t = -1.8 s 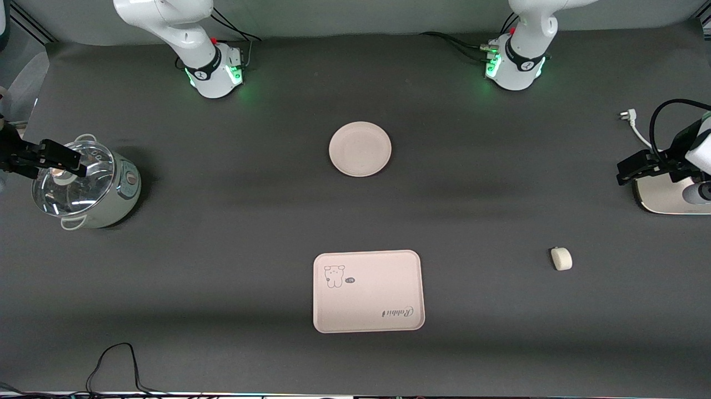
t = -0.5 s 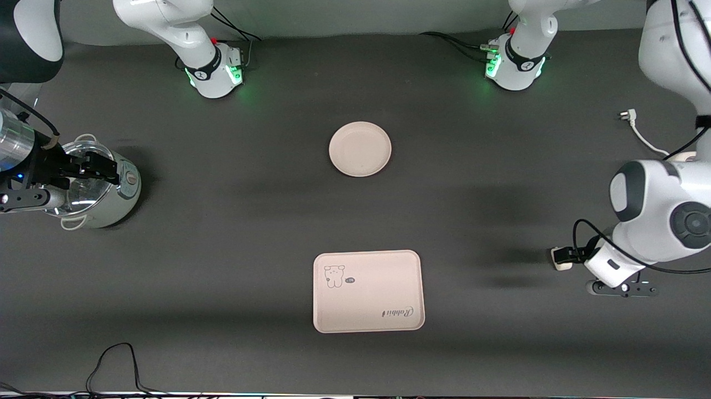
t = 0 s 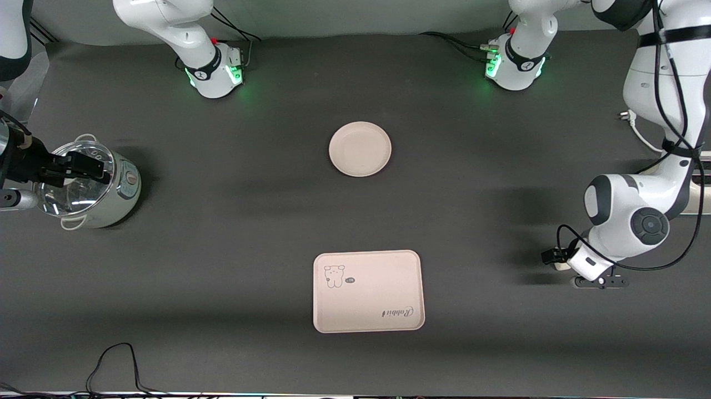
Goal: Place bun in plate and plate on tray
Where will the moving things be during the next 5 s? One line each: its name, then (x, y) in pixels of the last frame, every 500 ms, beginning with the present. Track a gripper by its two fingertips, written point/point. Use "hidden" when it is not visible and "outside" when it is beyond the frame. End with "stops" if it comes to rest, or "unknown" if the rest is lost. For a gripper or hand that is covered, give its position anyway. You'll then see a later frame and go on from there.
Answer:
small white bun: (561, 258) (561, 258) (546, 239) hidden hidden hidden hidden hidden (359, 154) stops
robot's left gripper: (546, 262)/(577, 261) (552, 262)/(563, 262) (548, 248)/(561, 248) (459, 193)/(474, 194) (362, 148)/(375, 147) (349, 150)/(361, 149) (345, 154)/(367, 151) (342, 159)/(370, 155) (367, 178)/(402, 175) (470, 198)/(511, 199) (541, 182)/(587, 184)
robot's right gripper: (65, 183)/(107, 180) (124, 201)/(157, 197) (164, 212)/(194, 210) (167, 214)/(196, 211) (181, 208)/(206, 208) (197, 208)/(220, 210) (232, 208)/(254, 210) (238, 192)/(258, 194) (271, 177)/(291, 179) (302, 158)/(323, 156) (317, 147)/(337, 143)

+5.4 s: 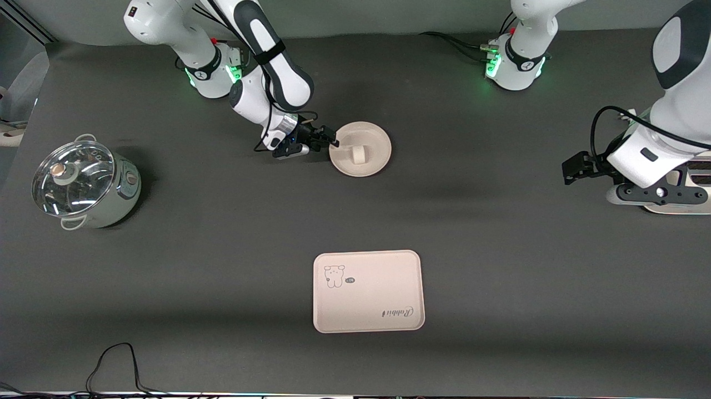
small white bun: (359, 154) (360, 157) (361, 160) (361, 165) (355, 180) (348, 199) (344, 229) (340, 267) (339, 301) (358, 299) (361, 303)
round beige plate: (360, 149) (362, 149) (364, 149) (364, 152) (359, 167) (354, 185) (350, 215) (346, 253) (345, 287) (365, 286) (368, 288)
robot's left gripper: (568, 181)/(613, 183) (565, 179)/(609, 181) (586, 173)/(632, 173) (590, 167)/(638, 167) (593, 164)/(640, 164) (612, 161)/(661, 158) (614, 162)/(663, 160) (604, 164)/(652, 163) (596, 167)/(643, 163) stops
robot's right gripper: (320, 149)/(337, 145) (331, 153)/(342, 151) (331, 154)/(340, 153) (337, 153)/(338, 152) (333, 163)/(334, 163) (325, 181)/(326, 181) (304, 206)/(305, 206) (299, 251)/(301, 251) (314, 279)/(315, 279) (333, 278)/(334, 278) (336, 280)/(337, 280)

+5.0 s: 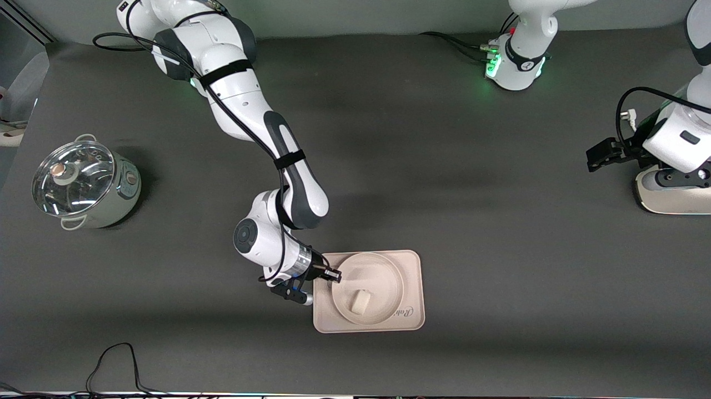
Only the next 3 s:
robot's right gripper: (336, 279)/(337, 280) (329, 278)/(345, 283) (315, 274)/(340, 282) (260, 253)/(287, 260) (173, 220)/(204, 226) (127, 191)/(161, 195) (111, 163)/(145, 164)

